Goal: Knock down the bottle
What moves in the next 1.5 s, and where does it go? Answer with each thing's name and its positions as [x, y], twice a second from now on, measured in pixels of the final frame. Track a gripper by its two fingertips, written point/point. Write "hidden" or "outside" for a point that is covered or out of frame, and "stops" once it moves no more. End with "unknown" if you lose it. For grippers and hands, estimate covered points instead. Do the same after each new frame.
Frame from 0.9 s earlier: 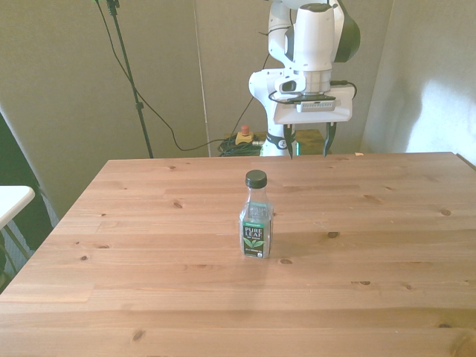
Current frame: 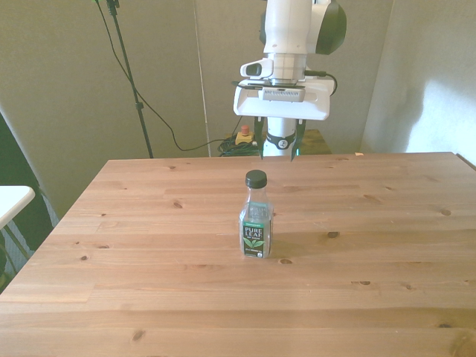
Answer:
gripper: [261, 155]/[291, 157] [257, 173]/[274, 176] [258, 176]/[258, 176] [256, 191]/[256, 191]

